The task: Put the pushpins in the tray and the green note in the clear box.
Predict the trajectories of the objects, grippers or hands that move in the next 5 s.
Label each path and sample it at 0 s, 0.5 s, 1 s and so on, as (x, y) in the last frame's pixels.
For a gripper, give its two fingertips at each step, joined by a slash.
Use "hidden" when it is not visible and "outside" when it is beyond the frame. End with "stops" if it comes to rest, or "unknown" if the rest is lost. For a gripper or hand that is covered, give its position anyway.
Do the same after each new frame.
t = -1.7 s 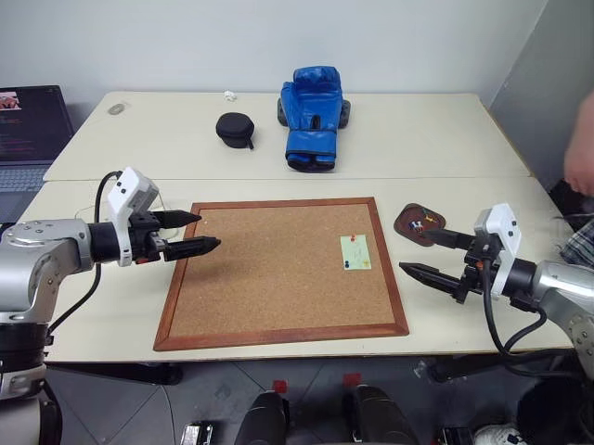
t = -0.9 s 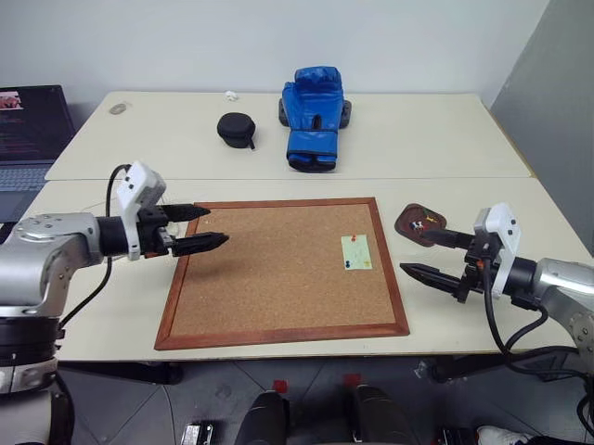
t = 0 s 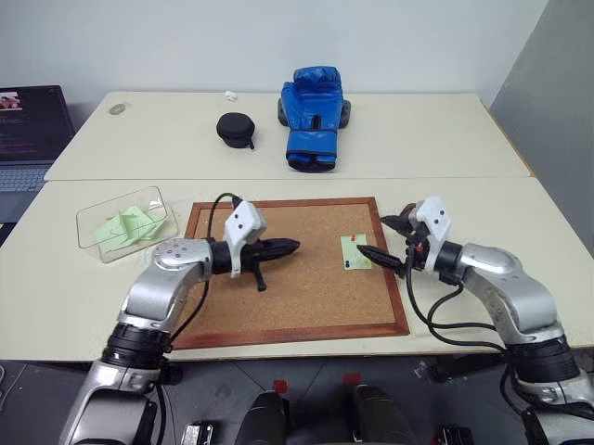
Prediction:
left gripper: (300, 245)/(300, 243) (301, 255)/(300, 253) stops
right gripper: (356, 246)/(380, 219) (347, 244)/(367, 225) (344, 240)/(356, 229) (347, 236)/(351, 232) (348, 234)/(350, 232) (349, 234)/(350, 233) (350, 237)/(351, 235) (349, 238)/(350, 234) (348, 237)/(350, 234) (353, 235)/(354, 233) (350, 233)/(351, 231)

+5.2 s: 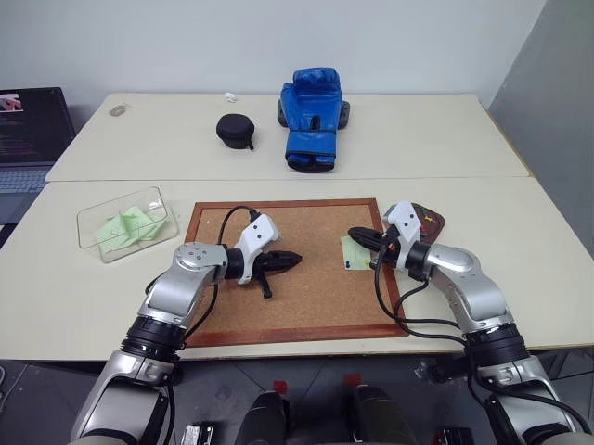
right gripper: (348, 232)/(349, 230) (348, 235)/(349, 233) (347, 239)/(348, 235) (348, 240)/(349, 236) (351, 232)/(352, 229) (354, 231)/(355, 229) (355, 228)/(356, 226) (353, 222)/(355, 220) (402, 208)/(404, 206) (419, 211)/(421, 209) (415, 212)/(426, 207)

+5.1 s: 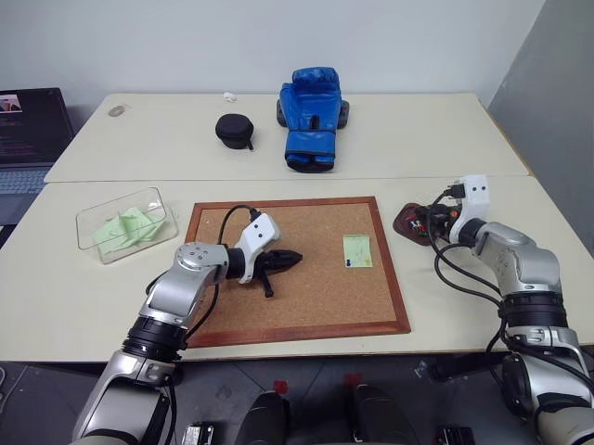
yellow pushpin: (368, 261) (368, 261) (368, 261) (368, 261) hidden hidden hidden hidden hidden (415, 219) (415, 219)
right gripper: (414, 212)/(427, 206) (385, 239)/(394, 225) (354, 271)/(360, 255) (355, 267)/(361, 254) (359, 258)/(361, 255) (367, 242)/(368, 239) (398, 218)/(400, 216) (412, 217)/(416, 214) (411, 218)/(420, 211) (401, 219)/(412, 209) (347, 265)/(353, 250)

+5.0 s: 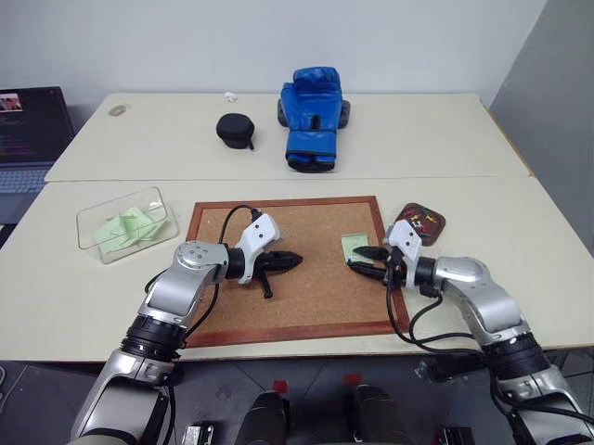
green note: (357, 249) (357, 249) (357, 249) (358, 245) (361, 240) (360, 239) (349, 233) (343, 228) (342, 227) (346, 232) (358, 232)
blue pushpin: (348, 262) (348, 262) (348, 262) hidden hidden (353, 254) (341, 256) (333, 253) hidden hidden hidden
left gripper: (303, 260)/(303, 258) (303, 260)/(303, 258) (303, 260)/(303, 258) (304, 262)/(304, 260) (308, 261)/(307, 259) (306, 211)/(303, 209) (342, 222)/(334, 220) (344, 228)/(337, 225) (342, 234)/(339, 232) (345, 234)/(343, 232) (359, 233)/(357, 231)
right gripper: (347, 265)/(353, 250) (342, 267)/(347, 254) (338, 265)/(342, 253) (341, 254)/(343, 247) (346, 244)/(347, 241) (348, 256)/(348, 251) (336, 260)/(335, 254) (328, 257)/(327, 251) (326, 253)/(325, 248) (356, 238)/(356, 233) (397, 222)/(399, 218)

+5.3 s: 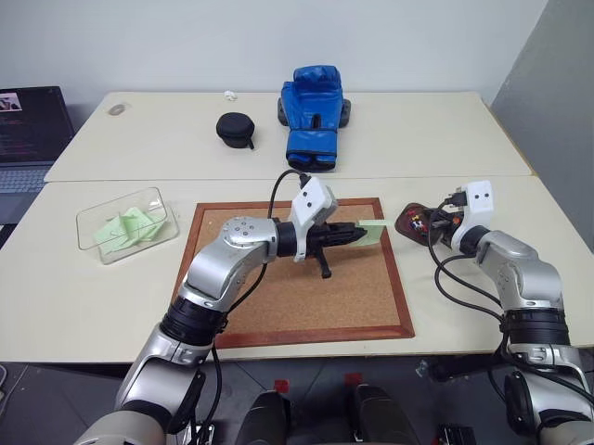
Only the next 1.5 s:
green note: (365, 233) (331, 215) (289, 191) (221, 164)
left gripper: (368, 232)/(366, 230) (331, 215)/(330, 213) (289, 192)/(287, 190) (219, 168)/(217, 166)
right gripper: (422, 212)/(425, 210) (406, 214)/(413, 203) (383, 213)/(395, 193) (346, 214)/(363, 178)

